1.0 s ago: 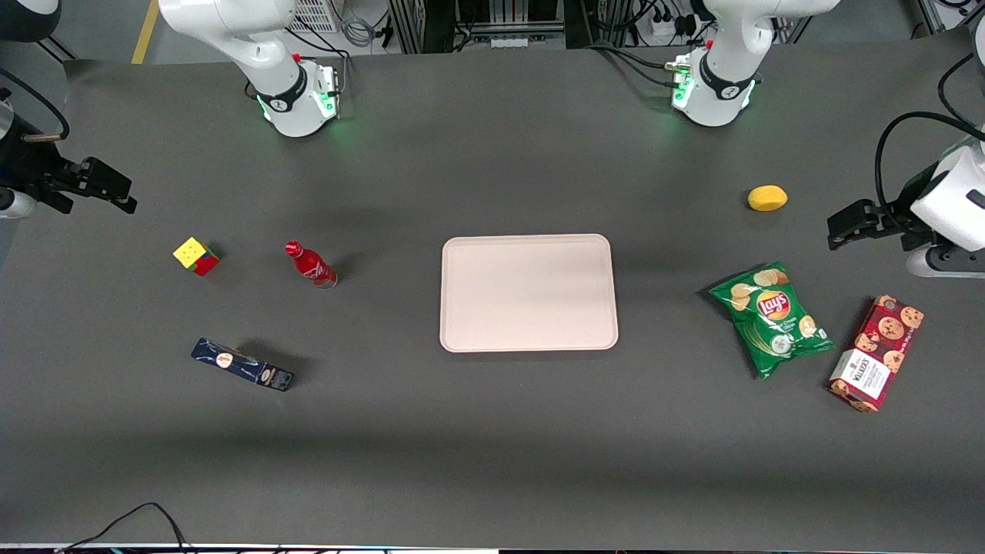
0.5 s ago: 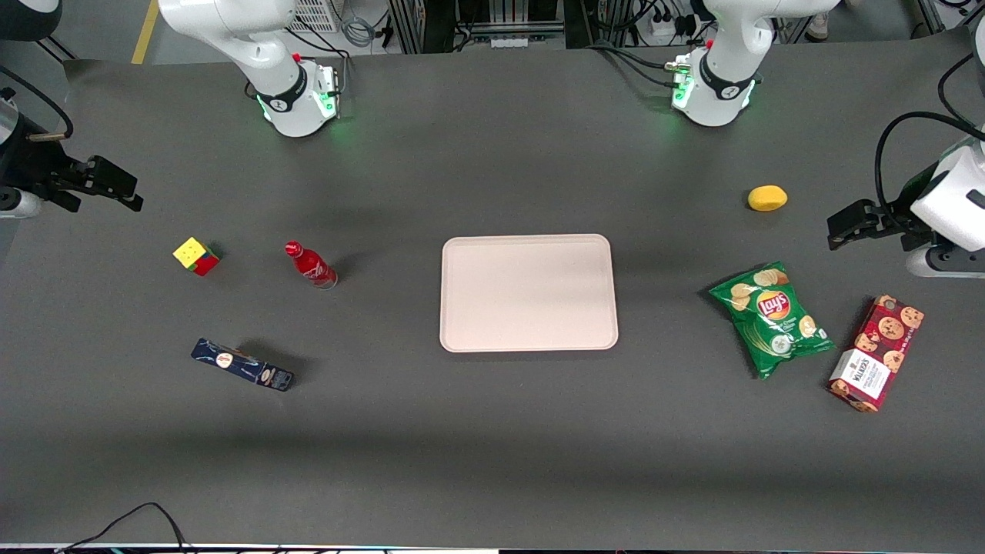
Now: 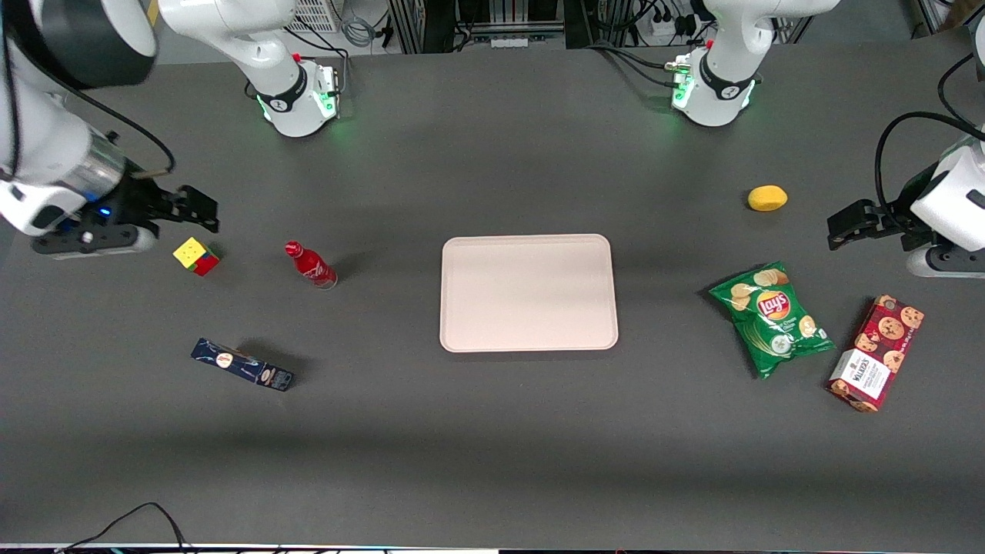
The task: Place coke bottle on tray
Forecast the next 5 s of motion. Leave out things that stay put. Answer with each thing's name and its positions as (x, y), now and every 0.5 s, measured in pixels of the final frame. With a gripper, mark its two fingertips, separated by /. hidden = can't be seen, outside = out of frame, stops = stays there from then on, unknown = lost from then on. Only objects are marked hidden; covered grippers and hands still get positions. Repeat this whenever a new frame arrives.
red coke bottle: (312, 266) (312, 266) (312, 266) (312, 266) (312, 266) (312, 266) (311, 267) (329, 264) (352, 260) (381, 261) (427, 275)
gripper: (155, 231)/(210, 225) (227, 259)/(275, 253) (262, 256)/(305, 250) (273, 255)/(316, 249) (279, 254)/(318, 249) (291, 255)/(310, 252) (292, 256)/(307, 254) (270, 248)/(287, 245) (272, 231)/(292, 228) (364, 240)/(383, 238) (440, 252)/(457, 252)

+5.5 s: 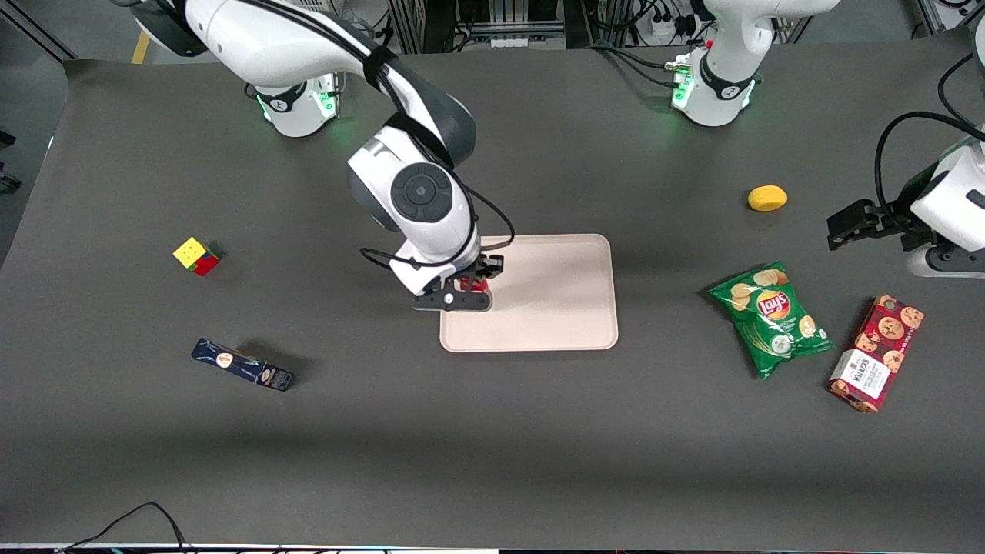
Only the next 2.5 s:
gripper: (463, 276)/(479, 277) (462, 281)/(478, 281) (458, 282)/(474, 283) (443, 283)/(486, 286) (361, 291)/(412, 299) (222, 246)/(279, 248)

